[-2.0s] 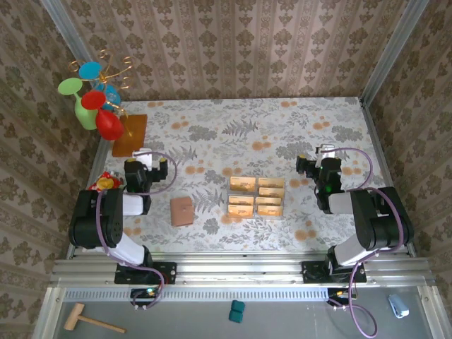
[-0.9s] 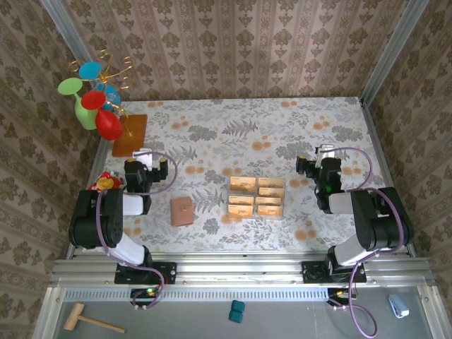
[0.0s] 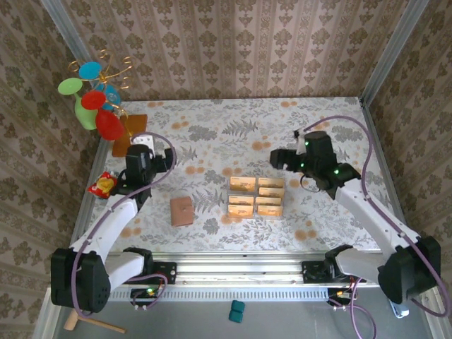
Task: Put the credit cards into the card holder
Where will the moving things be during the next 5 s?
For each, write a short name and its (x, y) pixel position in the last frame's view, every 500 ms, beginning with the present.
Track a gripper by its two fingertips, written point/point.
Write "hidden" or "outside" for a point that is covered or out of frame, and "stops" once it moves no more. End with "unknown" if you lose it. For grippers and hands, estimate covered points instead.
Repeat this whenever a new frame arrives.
clear stand with gold credit cards: (256, 198) (256, 198) (256, 198) (257, 194) (259, 182) (260, 171) (259, 171) (259, 171) (259, 171) (274, 169) (288, 167)
robot's left gripper: (142, 152)/(168, 149) (146, 154)/(171, 150) (149, 152)/(174, 149) (148, 151)/(174, 147) (150, 152)/(176, 149) (157, 152)/(182, 149) (183, 158)/(208, 158) (197, 161)/(221, 161) (199, 166)/(223, 165) (221, 150)/(244, 150) (242, 142)/(264, 144)
robot's right gripper: (274, 154)/(295, 155) (237, 220)/(255, 210) (228, 240)/(245, 230) (228, 234)/(246, 224) (236, 209)/(254, 203) (231, 193)/(250, 189) (242, 176)/(261, 175) (267, 158)/(290, 163) (282, 157)/(305, 165) (286, 164)/(307, 173) (282, 165)/(300, 173)

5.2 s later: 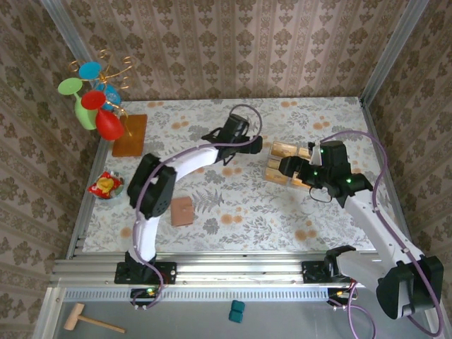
pink leather card holder: (182, 211) (182, 211) (182, 211) (182, 211) (181, 211) (181, 209) (192, 195) (205, 181) (210, 164) (210, 161) (209, 159)
robot's left gripper: (234, 140)/(257, 142) (182, 167)/(206, 163) (153, 197)/(176, 187) (146, 209)/(169, 198) (147, 210)/(171, 199) (148, 209)/(171, 198) (154, 190)/(177, 180) (174, 178)/(193, 168) (193, 159)/(203, 146) (202, 153)/(206, 140) (207, 152)/(209, 142)
robot's right gripper: (280, 166)/(297, 173) (238, 192)/(255, 193) (196, 215)/(211, 216) (187, 220)/(199, 221) (185, 218)/(195, 220) (189, 219)/(189, 219) (193, 198)/(194, 198) (208, 187)/(208, 187) (214, 171)/(214, 171) (214, 168)/(214, 168) (213, 166)/(213, 166)

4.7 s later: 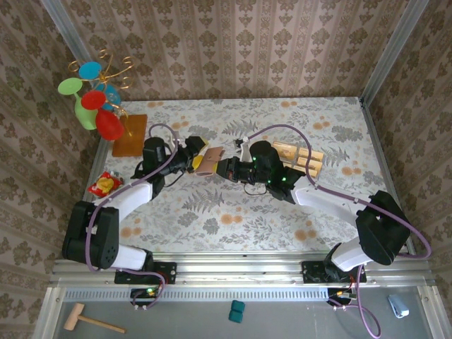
pink leather card holder: (210, 161) (208, 158) (208, 158) (208, 162) (207, 165) (206, 165) (206, 165) (206, 166) (205, 167) (204, 173) (203, 183)
robot's left gripper: (203, 156)/(207, 143) (208, 150)/(210, 142) (207, 147)/(208, 145) (203, 150)/(205, 149) (204, 148)/(206, 148) (203, 149)/(205, 149) (203, 149)/(205, 149) (203, 149)/(205, 149) (203, 153)/(204, 152) stops
robot's right gripper: (214, 168)/(214, 168) (213, 165)/(213, 166) (216, 167)/(218, 168) (224, 164)/(236, 167) (211, 169)/(226, 169) (209, 165)/(224, 165) (209, 163)/(221, 164) (238, 169)/(249, 171) (220, 162)/(232, 165) (218, 167)/(224, 168) (224, 166)/(224, 166)

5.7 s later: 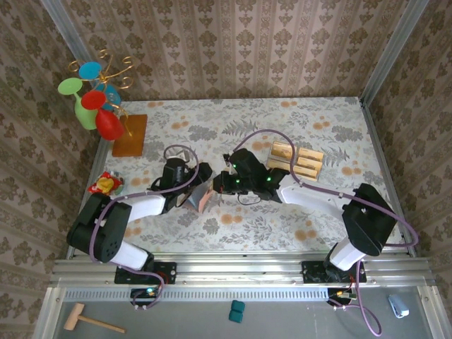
pink leather card holder: (201, 196) (210, 200) (219, 203) (224, 201) (228, 199) (229, 198) stops
robot's left gripper: (198, 173)/(209, 167) (188, 178)/(201, 172) (191, 191)/(206, 188) (197, 192)/(213, 191) (201, 192)/(217, 192) (211, 187)/(219, 186) (214, 186)/(219, 186) (214, 187)/(219, 187) (212, 184)/(220, 183) (215, 182)/(220, 181) (220, 180)/(220, 180)
robot's right gripper: (213, 185)/(214, 185) (222, 187)/(222, 187) (237, 192)/(238, 192) (250, 187)/(250, 187) (257, 194)/(257, 195) (258, 197)/(259, 197) (253, 185)/(262, 188) (239, 196)/(243, 196) stops

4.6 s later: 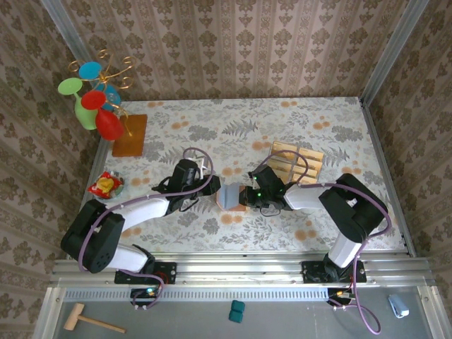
robot's left gripper: (216, 182)/(220, 181) (220, 180)/(221, 180) (216, 181)/(217, 181) (214, 182)/(214, 182) (203, 188)/(213, 188) (198, 192)/(211, 194) (198, 192)/(211, 194) (199, 192)/(212, 194) (199, 192)/(212, 194) (199, 192)/(213, 194) (202, 189)/(215, 191)
robot's right gripper: (240, 199)/(242, 200) (239, 199)/(241, 199) (247, 194)/(255, 196) (248, 190)/(256, 192) (236, 197)/(243, 198) (235, 196)/(243, 197) (236, 191)/(246, 193) (234, 191)/(244, 193) (234, 192)/(243, 193) (231, 191)/(240, 193) (231, 191)/(239, 193)

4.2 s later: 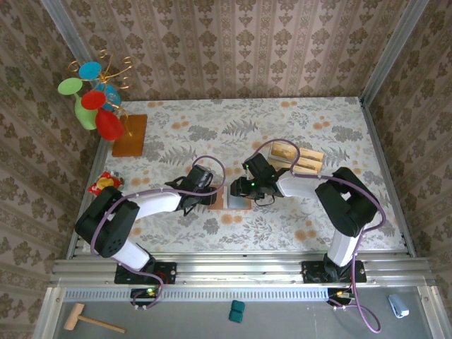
robot's left gripper: (199, 192)/(212, 194) (201, 192)/(214, 193) (206, 190)/(218, 194) (211, 193)/(224, 198) (209, 186)/(222, 192) (218, 192)/(230, 199) (220, 194)/(231, 201) (219, 197)/(228, 203) (219, 198)/(228, 203) (218, 199)/(227, 204) (214, 194)/(226, 200)

